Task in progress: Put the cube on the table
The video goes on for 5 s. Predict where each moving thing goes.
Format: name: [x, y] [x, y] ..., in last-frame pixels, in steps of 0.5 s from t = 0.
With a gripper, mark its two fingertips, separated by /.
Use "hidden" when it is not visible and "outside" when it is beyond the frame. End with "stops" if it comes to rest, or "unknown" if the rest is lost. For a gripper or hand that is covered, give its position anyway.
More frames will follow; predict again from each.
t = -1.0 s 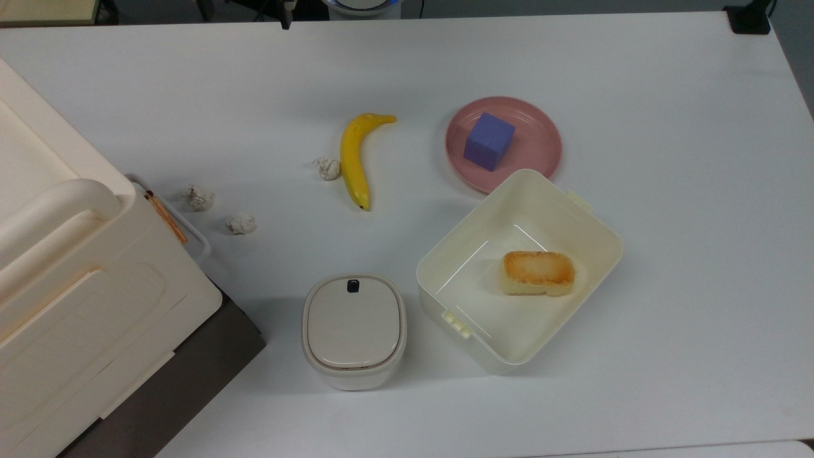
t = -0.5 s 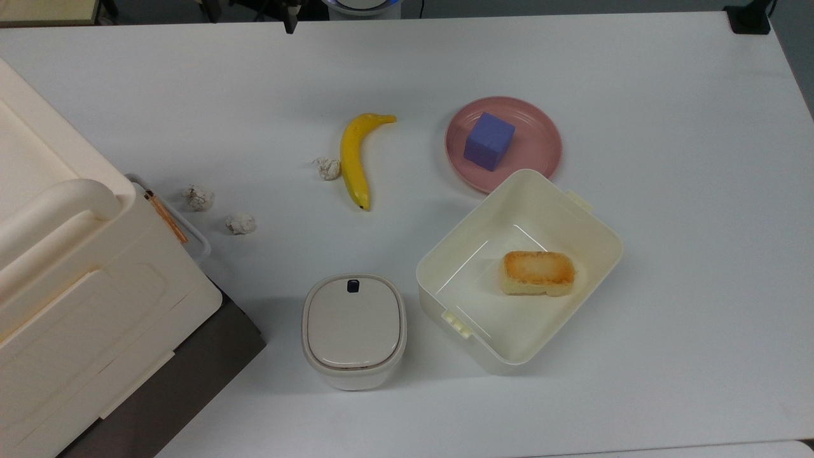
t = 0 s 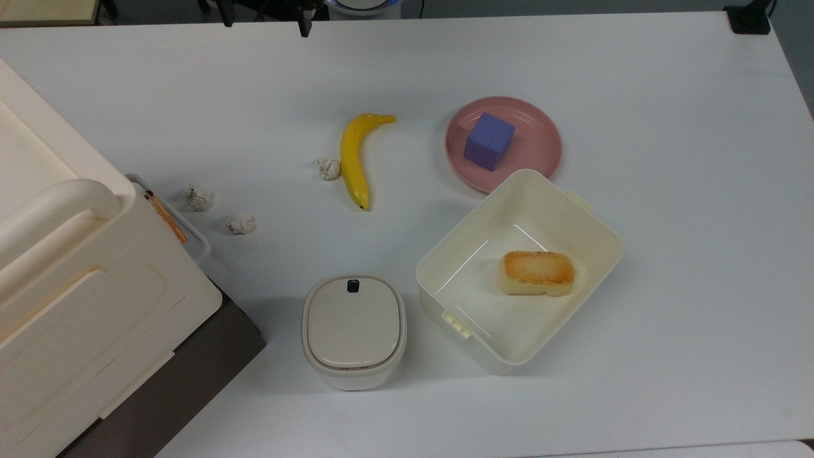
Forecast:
black robot gripper: [228, 27]/[305, 37] [233, 34]/[311, 38] [271, 56]/[345, 52] [321, 70]/[391, 62] [379, 83]/[443, 98] [424, 98]/[477, 131] [451, 105]/[499, 138] [462, 118]/[509, 144] [462, 122]/[507, 144] [462, 125]/[509, 154] [468, 128]/[502, 151]

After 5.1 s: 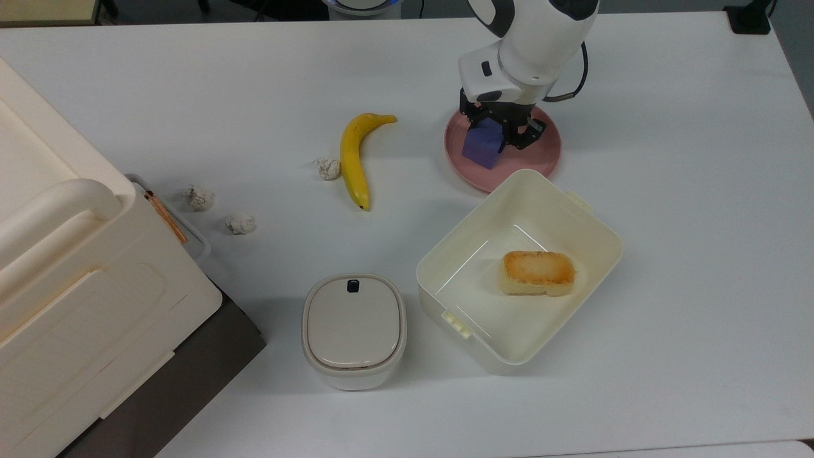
purple cube: [485, 141] [473, 143] [422, 148] [367, 168] [324, 198] [299, 208] [318, 206] [369, 208] stops
yellow banana: [359, 154] [359, 154] [359, 154] [354, 156] [336, 165] [312, 181] [309, 188] stops
crumpled paper ball: [328, 168] [328, 168] [328, 168] [323, 169] [306, 171] [288, 174] stops
black robot gripper: [469, 129]/[501, 150] [460, 128]/[490, 152] [411, 133]/[434, 160] [358, 153]/[373, 180] [319, 181]/[326, 210] [296, 191]/[300, 222] [314, 189]/[320, 220] [361, 188]/[373, 219] [363, 183]/[379, 221] [338, 143]/[361, 184] [273, 47]/[324, 94]

